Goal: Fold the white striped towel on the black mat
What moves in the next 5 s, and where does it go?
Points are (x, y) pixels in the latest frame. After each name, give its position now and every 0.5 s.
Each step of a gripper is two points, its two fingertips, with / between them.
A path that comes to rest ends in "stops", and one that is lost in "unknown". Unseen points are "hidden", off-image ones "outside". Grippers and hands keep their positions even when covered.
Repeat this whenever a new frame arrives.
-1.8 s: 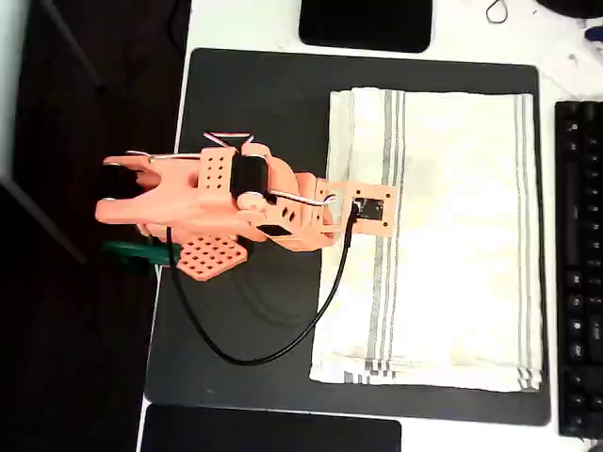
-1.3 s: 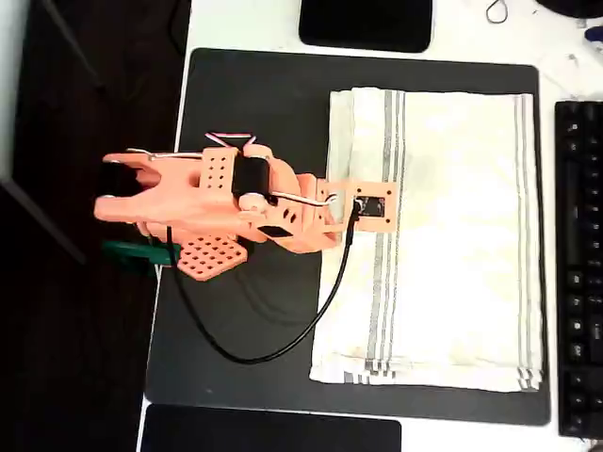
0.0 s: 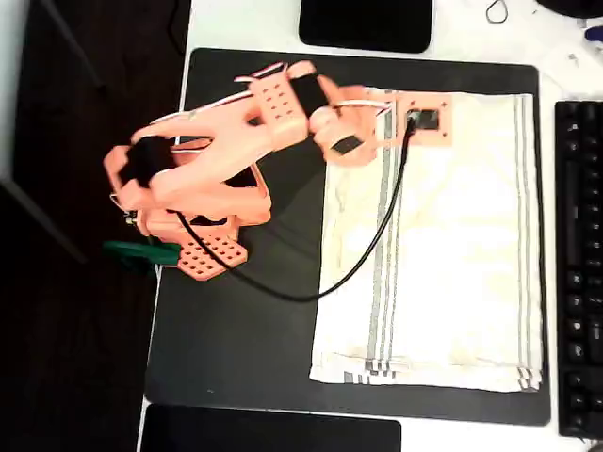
white striped towel: (429, 239) (429, 239) (429, 239) (429, 239) (429, 240) (429, 242) (429, 245) (427, 275) (427, 306) stops
gripper: (339, 133)/(339, 133) (371, 90)/(371, 90) (399, 81)/(399, 82) (388, 92)/(386, 114) (395, 103)/(395, 104) (392, 88)/(392, 89) (394, 119)/(394, 119) (385, 233)/(385, 234) (386, 313)/(386, 314) (410, 321)/(410, 321) (394, 359)/(383, 377)

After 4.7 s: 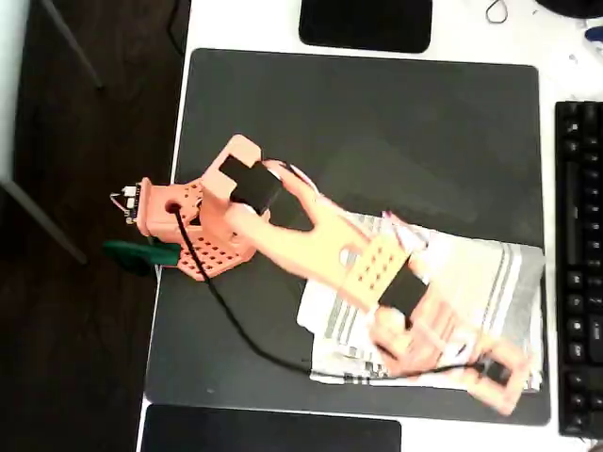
gripper: (392, 349)/(384, 364) (407, 361)/(397, 380) (454, 376)/(446, 392) (469, 374)/(469, 375) (464, 375)/(452, 396) (463, 367)/(462, 370) (475, 355)/(474, 357) (478, 357)/(478, 358) (465, 368)/(453, 390) (460, 362)/(460, 363) (494, 349)/(494, 350)

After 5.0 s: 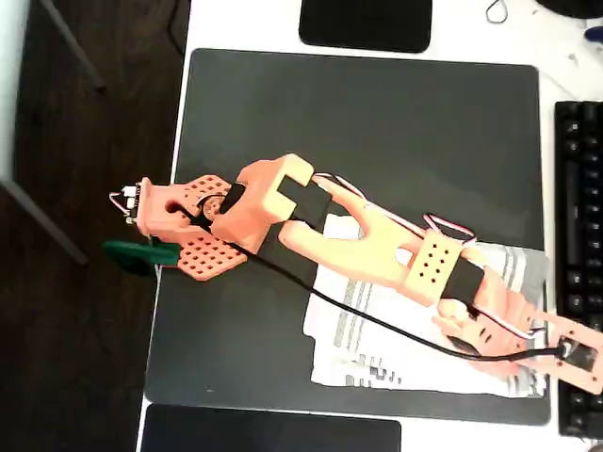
white striped towel: (426, 310) (426, 310) (426, 310) (431, 282) (436, 254) (441, 230) stops
gripper: (494, 349)/(494, 350) (481, 349)/(475, 362) (399, 270)/(394, 297) (394, 244)/(393, 262) (407, 185)/(407, 188) (406, 172)/(406, 177) (320, 208)/(320, 209) (304, 211)/(304, 211) (300, 216)/(300, 217) (295, 219)/(295, 220) (291, 221)/(291, 221)

